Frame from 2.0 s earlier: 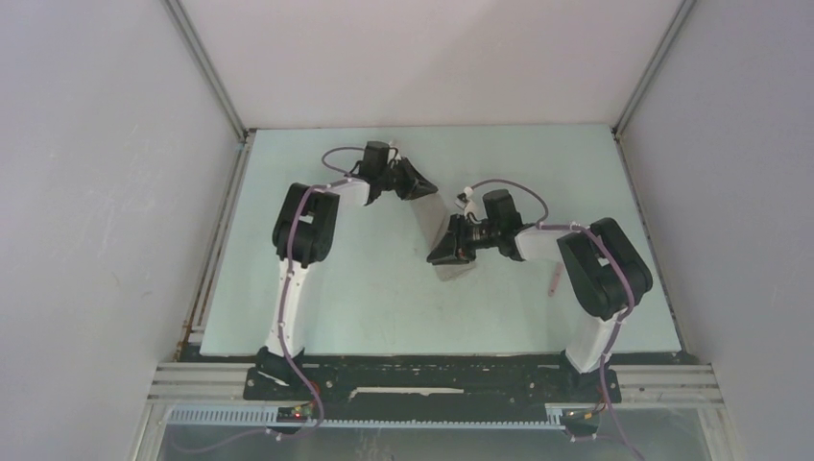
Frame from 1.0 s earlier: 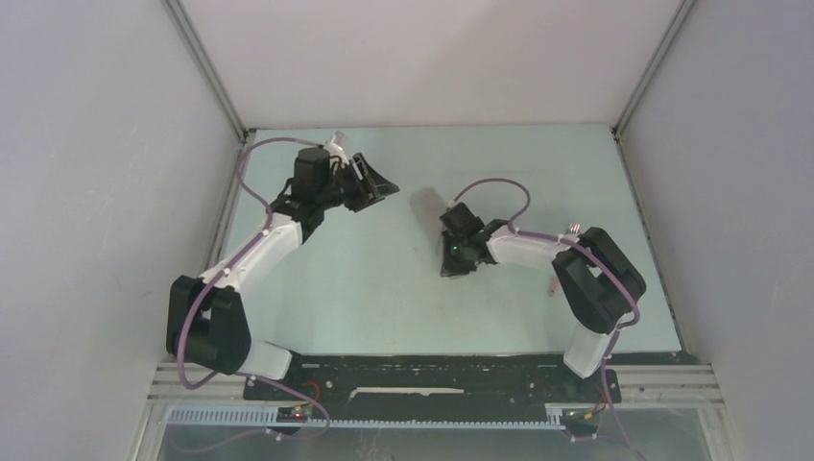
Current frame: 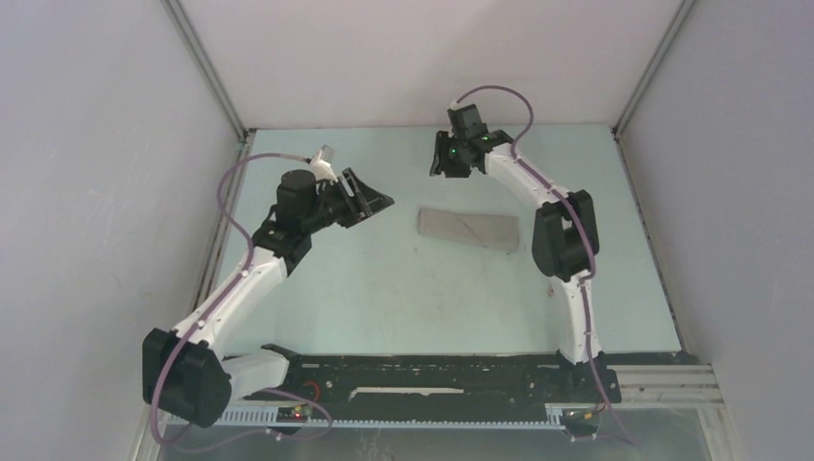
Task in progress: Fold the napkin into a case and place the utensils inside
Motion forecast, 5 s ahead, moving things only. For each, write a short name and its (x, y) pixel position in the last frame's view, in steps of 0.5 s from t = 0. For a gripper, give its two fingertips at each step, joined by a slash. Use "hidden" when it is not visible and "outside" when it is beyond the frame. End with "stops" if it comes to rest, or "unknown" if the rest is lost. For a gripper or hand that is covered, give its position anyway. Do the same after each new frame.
grey folded napkin: (468, 229) (468, 229) (476, 238) (481, 244) stops
pink-handled fork: (562, 260) (562, 260) hidden (562, 260) (562, 260) (562, 260) (562, 260) (550, 251) (521, 232) (499, 230) (495, 235)
robot's left gripper: (379, 207)/(392, 200) (375, 211)/(388, 204) (375, 212)/(388, 205) (380, 224)/(394, 217) (412, 246)/(426, 242) (416, 250)/(429, 249) (415, 254)/(429, 253) (431, 242)/(447, 241) (492, 232)/(507, 232) (494, 243)/(496, 244) (487, 253)/(487, 253)
robot's right gripper: (432, 174)/(445, 175) (413, 202)/(429, 203) (416, 230)/(433, 230) (422, 233)/(438, 234) (518, 210)/(532, 218) (560, 246)/(571, 252) (561, 257)/(569, 261) (563, 255)/(563, 255) (518, 226)/(518, 226) (505, 222)/(505, 222) (511, 212)/(525, 223)

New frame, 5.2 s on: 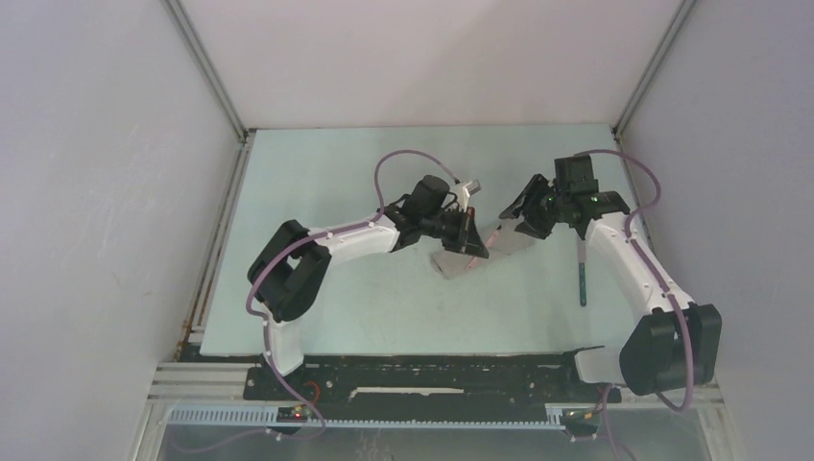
pink-handled fork: (493, 237) (496, 246) (496, 237) (496, 233) (512, 222) (521, 218) (523, 217) (515, 222) (509, 225) (491, 229) (483, 236)
robot's left gripper: (487, 254)/(487, 254) (492, 264)/(492, 264) (488, 255)/(488, 255) (489, 254)/(489, 254) (463, 241)/(468, 237) (445, 252)/(445, 252) (444, 258)/(444, 258) stops
robot's right gripper: (503, 216)/(516, 227) (509, 229)/(517, 238) (512, 216)/(517, 223) (514, 212)/(514, 212) (534, 204)/(534, 204) (550, 201)/(550, 201) (547, 202)/(547, 202) (539, 204)/(539, 204) (533, 208)/(533, 208) (511, 212)/(511, 212) (503, 224)/(503, 224)

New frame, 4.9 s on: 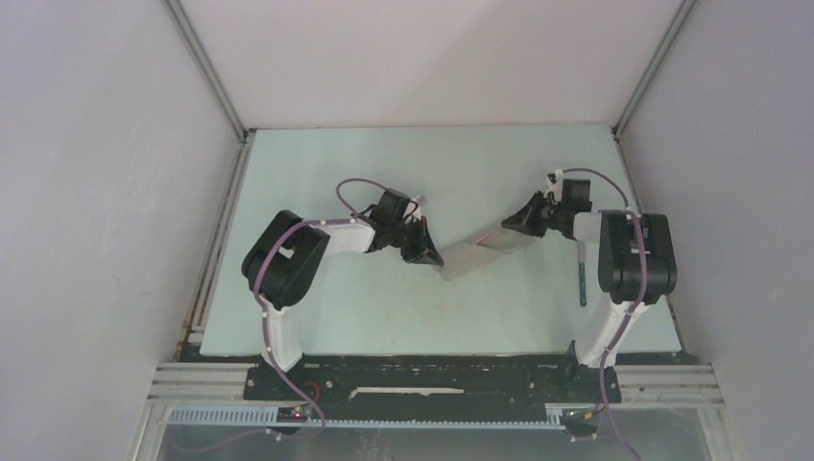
teal-handled knife: (581, 265) (581, 265) (581, 265) (581, 265) (581, 265) (581, 265) (581, 265) (579, 265) (570, 259) (547, 228) (535, 221)
robot's left gripper: (443, 263)/(443, 263) (443, 263)/(443, 263) (442, 263)/(442, 263) (438, 252)/(442, 251) (439, 265)/(445, 263) (445, 270)/(453, 271) (443, 277)/(450, 278) (440, 273)/(448, 274) (436, 272)/(444, 272) (434, 272)/(439, 270) (436, 274)/(437, 274)
robot's right gripper: (504, 223)/(504, 223) (495, 225)/(495, 225) (493, 228)/(494, 229) (495, 229)/(501, 235) (537, 222)/(546, 227) (580, 239)/(599, 250) (574, 267)/(591, 274) (578, 271)/(578, 271) (578, 272)/(578, 272) (550, 220)/(550, 220) (540, 223)/(540, 223)

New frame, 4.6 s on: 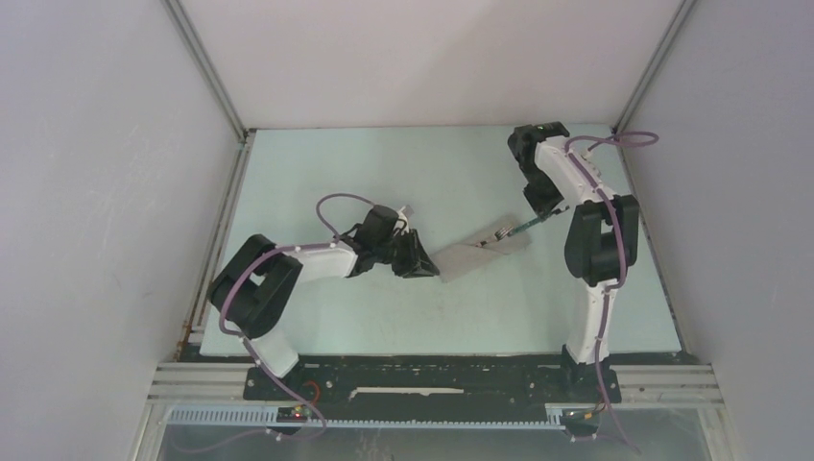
teal-handled knife: (541, 219) (533, 222) (526, 226) (510, 238) (492, 247) (486, 249) stops
robot's left gripper: (435, 273)/(438, 271) (436, 274)/(437, 273) (443, 258)/(443, 258) (443, 266)/(443, 266) stops
robot's right gripper: (546, 219)/(546, 219) (538, 223)/(538, 223) (529, 227)/(529, 227) (521, 238)/(521, 238) (499, 246)/(499, 246) (488, 251)/(488, 251) (482, 251)/(485, 254) (502, 235)/(511, 246) (513, 233)/(521, 243) stops

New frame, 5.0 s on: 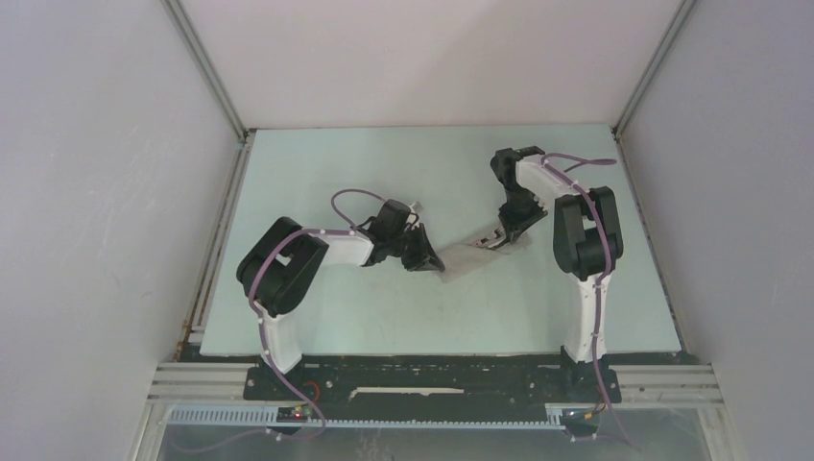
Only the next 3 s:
robot's left gripper: (443, 266)/(443, 266) (443, 266)/(443, 266) (443, 267)/(443, 267) (443, 266)/(443, 266) (439, 264)/(444, 262) (434, 254)/(442, 252) (384, 200)/(402, 203)
robot's right gripper: (513, 238)/(515, 241) (510, 240)/(511, 241) (508, 240)/(509, 242) (509, 242)/(510, 243) (505, 245)/(507, 247) (500, 227)/(518, 247) (514, 212)/(553, 223)

